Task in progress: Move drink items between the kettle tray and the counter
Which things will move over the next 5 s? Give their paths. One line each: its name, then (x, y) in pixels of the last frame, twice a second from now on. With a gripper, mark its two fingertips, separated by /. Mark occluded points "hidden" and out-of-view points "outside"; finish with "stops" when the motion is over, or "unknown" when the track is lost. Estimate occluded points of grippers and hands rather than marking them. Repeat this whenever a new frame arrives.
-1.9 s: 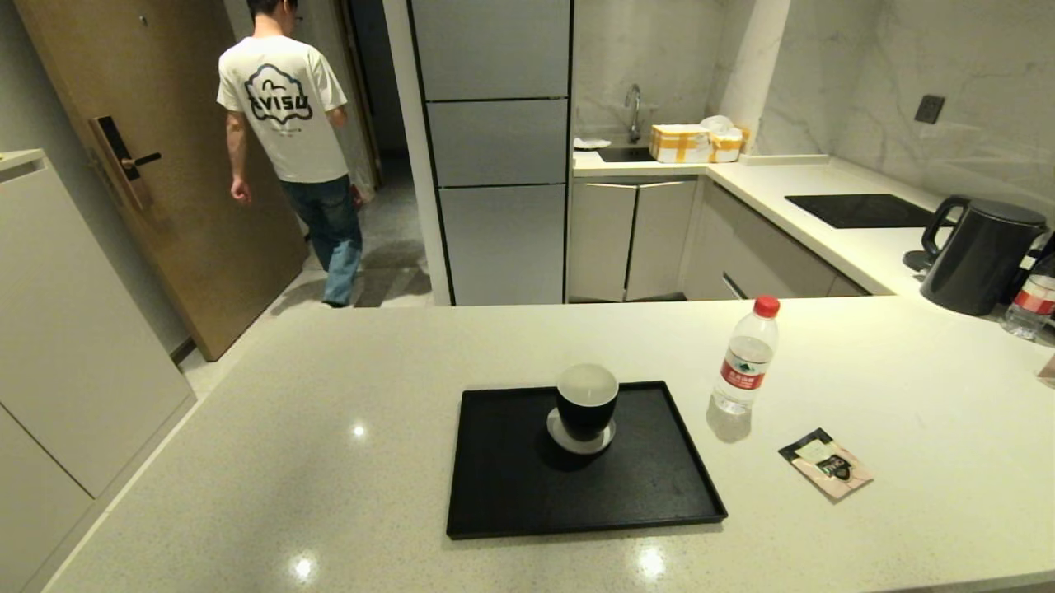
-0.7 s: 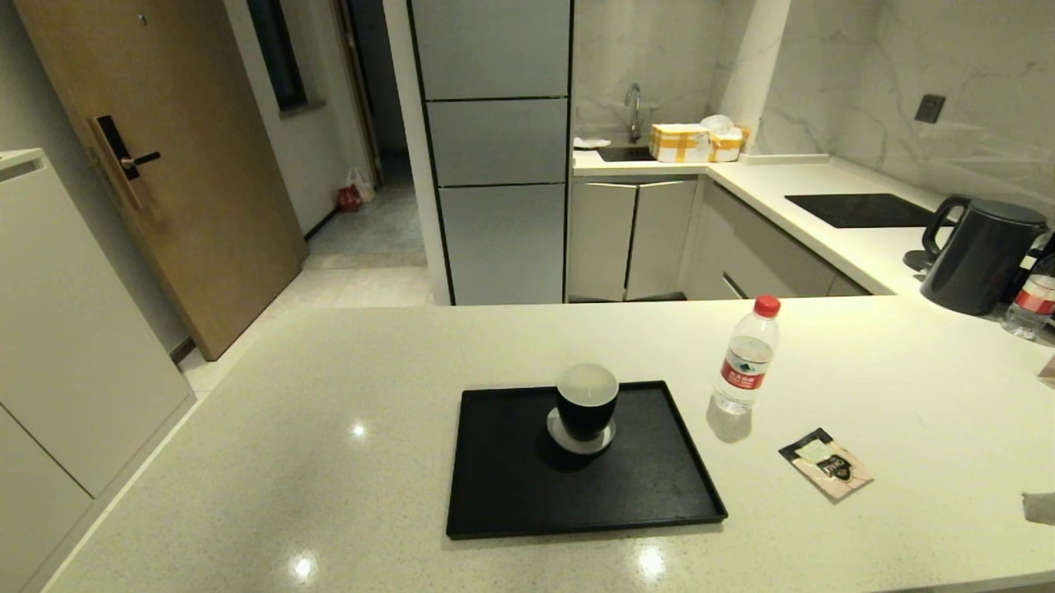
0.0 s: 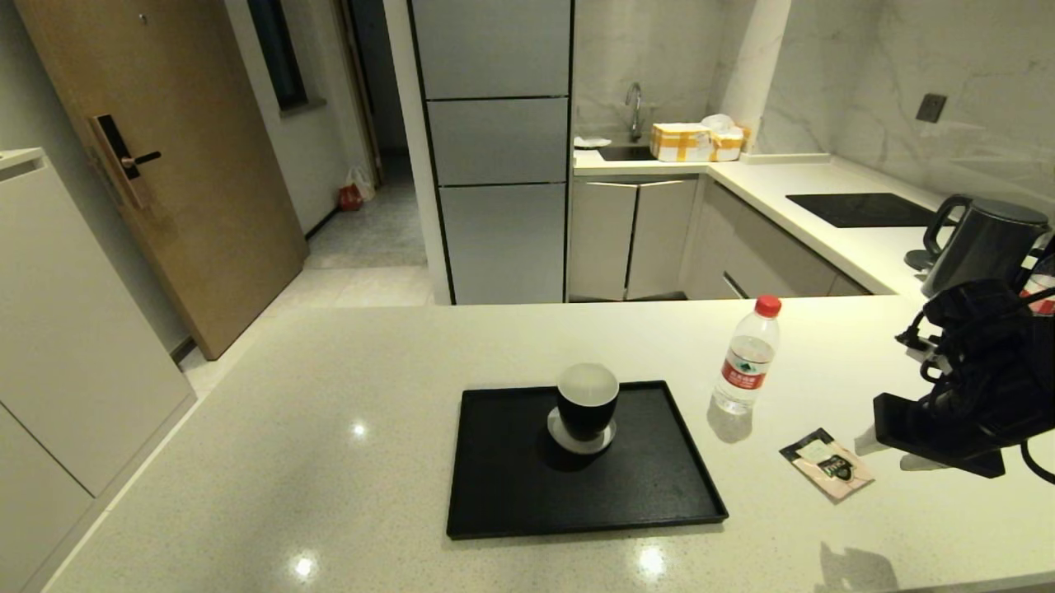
pink and black tea packet: (826, 464) (826, 464) (826, 464) (825, 462) (824, 460) (824, 460) (826, 442) (782, 418) (720, 417) (682, 441) (660, 461)
robot's right gripper: (855, 451)/(897, 463) (823, 452)/(890, 475) (808, 457)/(883, 483) (799, 456)/(875, 484) (800, 450)/(860, 473) (827, 463)/(831, 465) (834, 455)/(838, 456) (779, 406)/(783, 407) (718, 412)/(723, 412) (674, 438)/(678, 438) (661, 458)/(664, 458)

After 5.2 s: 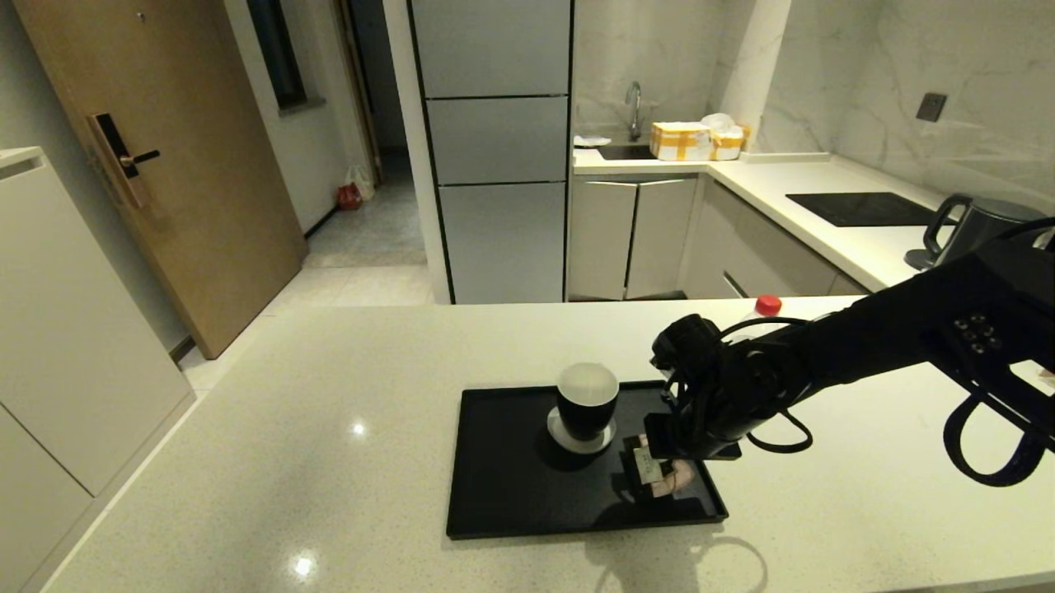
robot's right gripper: (661, 460)/(665, 460) (665, 460)/(671, 460) (647, 458)/(691, 457) (665, 433)/(731, 434) (734, 425)/(817, 438) (748, 414)/(801, 425) (760, 395)/(762, 395) (757, 402)/(781, 405) (735, 395)/(788, 396) (713, 377)/(773, 379) (708, 367)/(770, 371)

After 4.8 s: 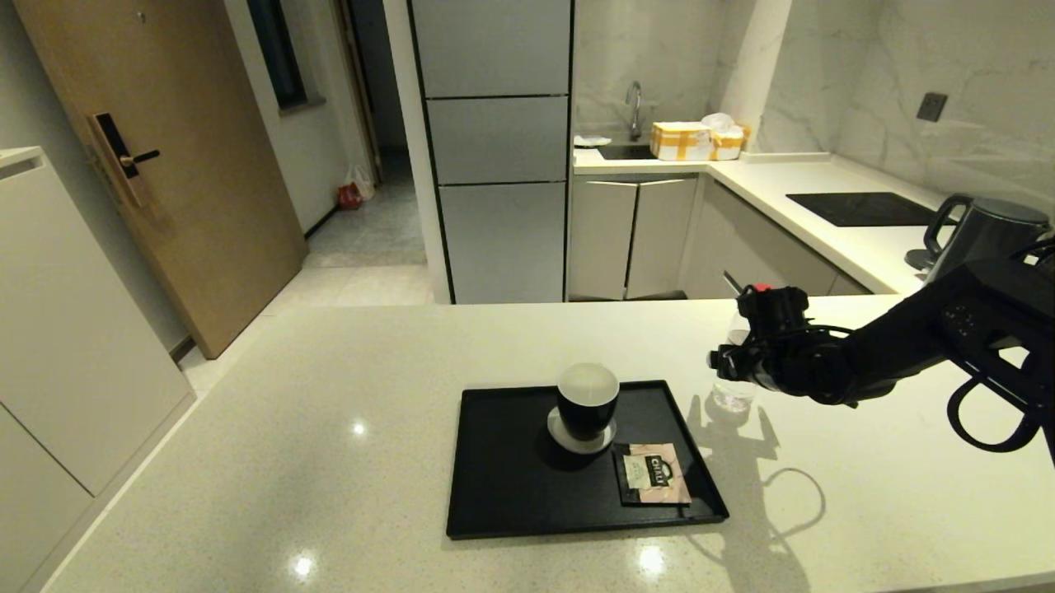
water bottle with red cap: (745, 351) (744, 351) (749, 355) (717, 335) (617, 334) (509, 371) (489, 389) (489, 402) (489, 409) stops
robot's right gripper: (709, 365)/(771, 368) (719, 371)/(760, 374) (736, 376)/(768, 378) (707, 352)/(743, 350) (592, 363)/(630, 351) (485, 393)/(522, 377) (462, 440)/(495, 422) (476, 432)/(507, 419) (482, 441)/(513, 428) (481, 443)/(513, 428) (470, 449)/(515, 429)

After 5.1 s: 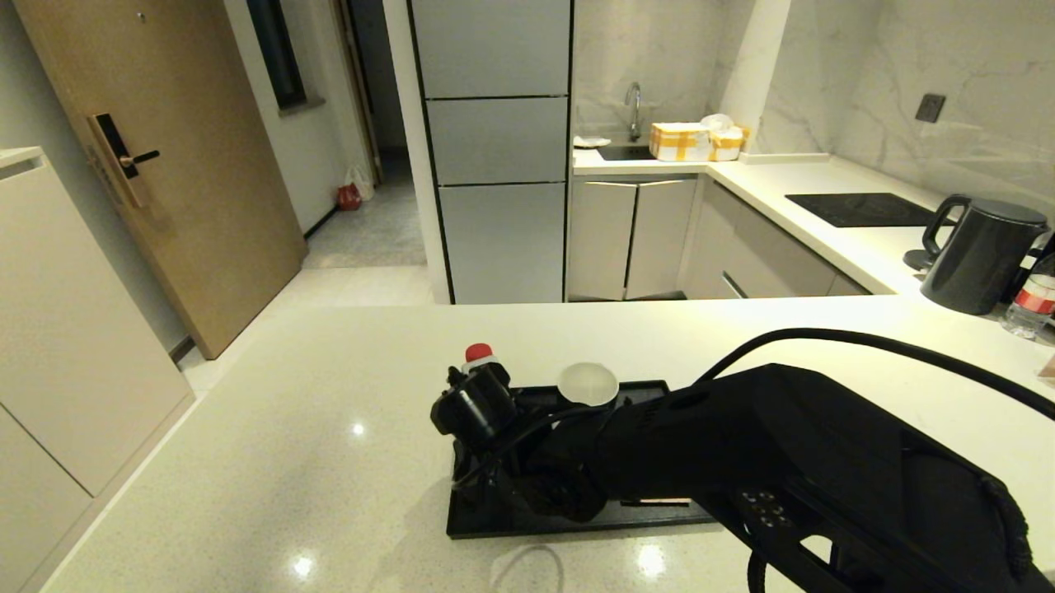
robot's right gripper: (468, 450)/(516, 429) (468, 471)/(530, 441) (481, 490)/(554, 450) (589, 413)/(648, 391) (1014, 328)/(1018, 329) outside outside outside outside outside outside

